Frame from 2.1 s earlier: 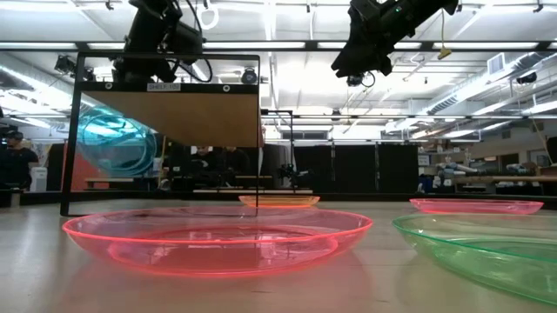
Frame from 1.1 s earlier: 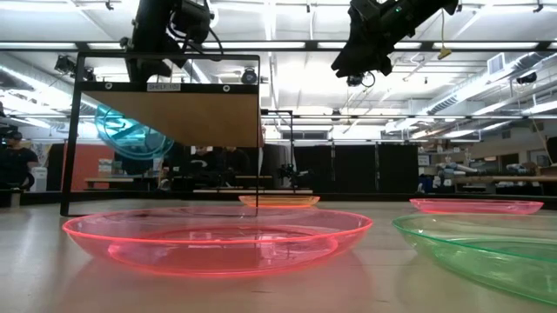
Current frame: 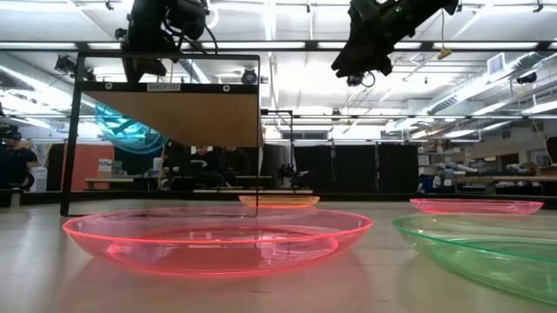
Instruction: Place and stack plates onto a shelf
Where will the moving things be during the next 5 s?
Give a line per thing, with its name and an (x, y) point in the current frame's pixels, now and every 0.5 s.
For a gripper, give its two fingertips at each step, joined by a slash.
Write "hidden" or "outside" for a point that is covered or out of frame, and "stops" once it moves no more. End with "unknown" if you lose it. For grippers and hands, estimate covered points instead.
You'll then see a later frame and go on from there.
blue translucent plate: (132, 120) (127, 107) (125, 90) (140, 70) (162, 56) (181, 73) hidden hidden hidden hidden hidden
robot's left gripper: (131, 86)/(131, 86) (124, 74)/(124, 74) (115, 61)/(115, 61) (120, 50)/(120, 50) (142, 41)/(142, 41) (164, 61)/(164, 61) (170, 84)/(171, 83) (168, 89)/(169, 88) (168, 89)/(169, 88) (166, 93)/(172, 88) (143, 84)/(149, 79)

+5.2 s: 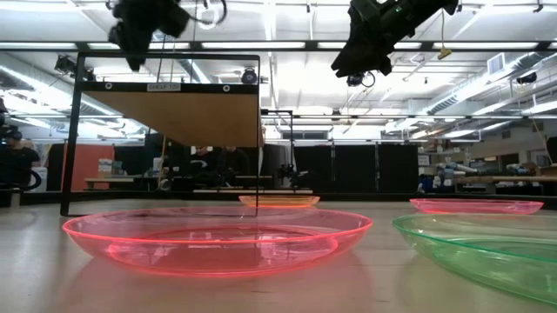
robot's left gripper: (134, 69)/(139, 62) (98, 27)/(99, 12) outside outside outside outside outside outside outside outside outside

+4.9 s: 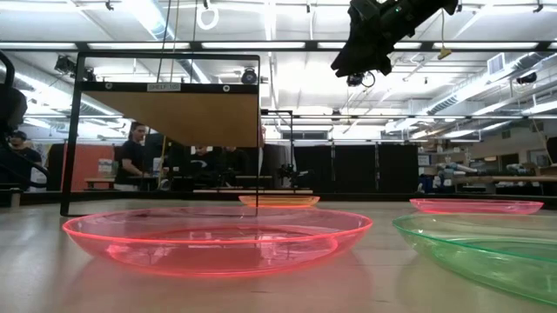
blue translucent plate: hidden hidden hidden hidden hidden hidden hidden hidden hidden (232, 55) (232, 103)
robot's left gripper: outside outside outside outside outside outside outside outside (215, 19)/(215, 19) (204, 59)/(204, 59) (206, 104)/(206, 104)

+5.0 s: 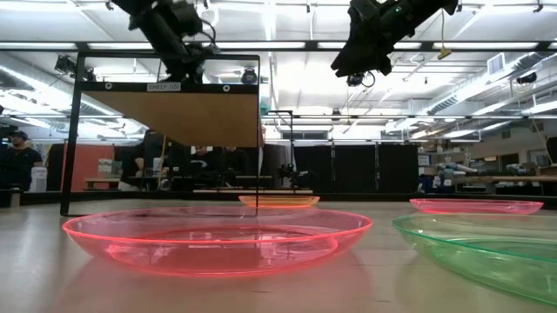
blue translucent plate: (232, 103) (234, 114) hidden hidden hidden hidden hidden hidden hidden hidden hidden
robot's left gripper: (206, 104)/(206, 104) (205, 118)/(205, 118) (195, 123)/(197, 122) (198, 121)/(200, 121) (196, 122)/(201, 120) (192, 124)/(203, 119) (193, 124)/(203, 119) (187, 97)/(196, 91) (171, 50)/(178, 39) (170, 25)/(174, 11) (173, 5)/outside
robot's right gripper: (332, 69)/(336, 76) (332, 69)/(336, 76) (332, 69)/(336, 76) (332, 69)/(336, 76) (332, 69)/(336, 76) (332, 69)/(337, 76) (332, 70)/(337, 77) (333, 70)/(337, 77) (334, 72)/(339, 79) (371, 106)/(374, 109) (390, 116)/(389, 121)

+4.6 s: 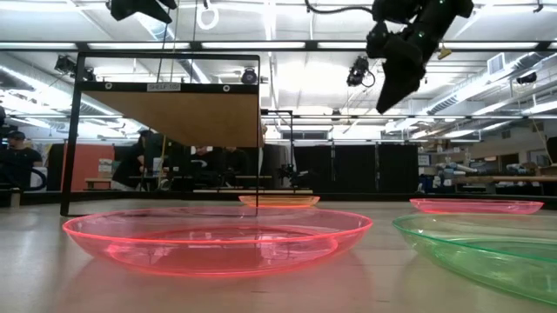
pink translucent plate: (476, 206) (476, 206) (476, 206) (476, 206) (476, 206) (475, 206) (464, 206) (437, 201) (403, 190) (359, 143) (317, 66)
robot's left gripper: (170, 22)/(174, 8) (173, 4)/outside (172, 3)/outside (172, 3)/outside (172, 3)/outside (172, 3)/outside (172, 3)/outside (172, 4)/outside (172, 4)/outside (154, 44)/(154, 31) (147, 46)/(145, 31)
robot's right gripper: (378, 111)/(380, 114) (396, 127)/(394, 132) (415, 172)/(412, 174) (424, 188)/(422, 190) (430, 196)/(428, 198) (438, 205)/(436, 206) (435, 204)/(434, 204) (428, 201)/(428, 201) (397, 174)/(397, 174) (364, 133)/(364, 133) (335, 72)/(335, 72)

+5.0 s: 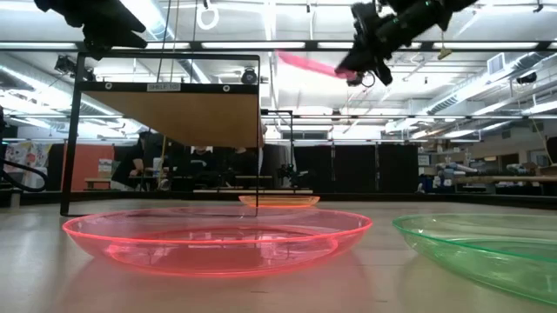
pink translucent plate: (317, 66) (275, 14) (200, 24) (191, 53) (184, 77) (182, 80) (181, 90) hidden hidden hidden hidden
robot's left gripper: (147, 46)/(145, 31) (148, 48)/(147, 35) (148, 48)/(147, 35) (140, 60)/(138, 48) stops
robot's right gripper: (335, 72)/(335, 72) (296, 38)/(296, 38) (234, 53)/(234, 53) (223, 82)/(223, 82) (227, 87)/(227, 87) (225, 85)/(227, 87) (224, 83)/(226, 86) (221, 79)/(228, 89) (220, 78)/(230, 91) (224, 73)/(232, 87) (273, 55)/(280, 66)

